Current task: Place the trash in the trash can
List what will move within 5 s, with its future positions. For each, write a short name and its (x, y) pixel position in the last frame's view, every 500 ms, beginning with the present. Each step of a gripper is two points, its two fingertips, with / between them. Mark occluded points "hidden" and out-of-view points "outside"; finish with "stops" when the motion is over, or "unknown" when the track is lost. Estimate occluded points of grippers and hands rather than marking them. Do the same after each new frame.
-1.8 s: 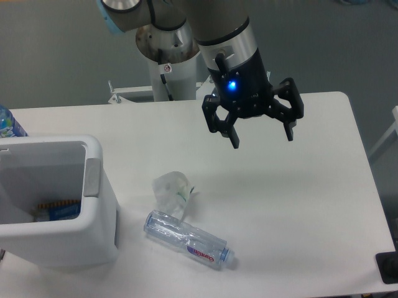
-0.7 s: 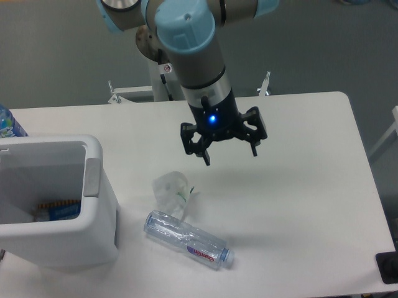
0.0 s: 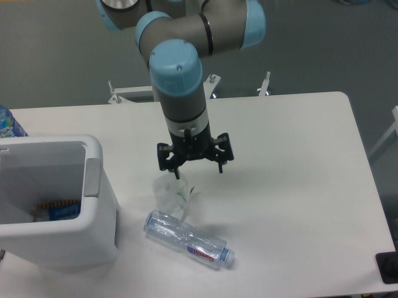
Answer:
crumpled white plastic wrapper: (172, 194) (172, 194) (172, 194) (173, 196) (176, 194) (181, 185) (168, 177) (96, 161) (42, 165) (54, 196) (60, 204)
clear plastic water bottle: (188, 240) (188, 240) (188, 240) (187, 241) (186, 244) (183, 249) stops
gripper: (218, 171)/(179, 176) (201, 178)/(165, 182) (200, 185)/(166, 189) (185, 189)/(183, 189) (187, 180)/(187, 180) (200, 163)/(200, 163) (197, 157)/(197, 157) (128, 135)/(128, 135) (65, 147)/(65, 147) (87, 159)/(35, 139) (158, 175)/(110, 174)

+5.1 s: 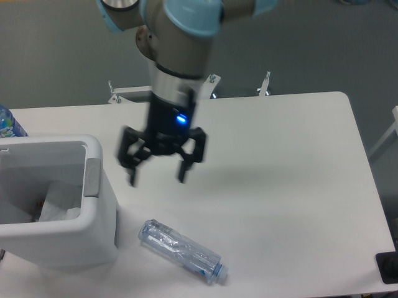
clear plastic water bottle: (182, 251) (182, 251) (182, 251) (182, 251) (182, 251) (182, 250) (181, 249) (180, 246) (179, 243) (177, 241) (176, 240)
gripper: (182, 181)/(138, 185) (236, 209)/(205, 228) (229, 231)/(203, 254) (227, 251)/(202, 276) (228, 257)/(203, 282) (229, 256)/(205, 281) (226, 258)/(206, 280) (221, 260)/(203, 278) (218, 262)/(204, 276) (215, 262)/(202, 275) (215, 260)/(204, 271)

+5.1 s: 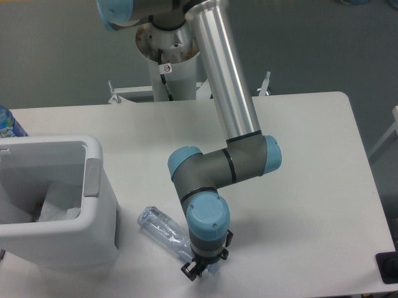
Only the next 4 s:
crumpled white plastic wrapper: (60, 204) (60, 204) (60, 204) (60, 204) (60, 204) (60, 204) hidden hidden (65, 212)
clear plastic water bottle: (176, 240) (179, 237) (209, 233) (202, 216) (184, 196) (117, 184) (72, 196) (59, 202) (73, 183)
gripper: (214, 260)/(204, 270) (215, 259)/(205, 268) (252, 252)/(241, 262) (277, 256)/(261, 265) (256, 217)/(236, 225) (151, 212)/(126, 216) (69, 220)/(43, 221) (87, 222)/(22, 224) (134, 196)/(71, 198)

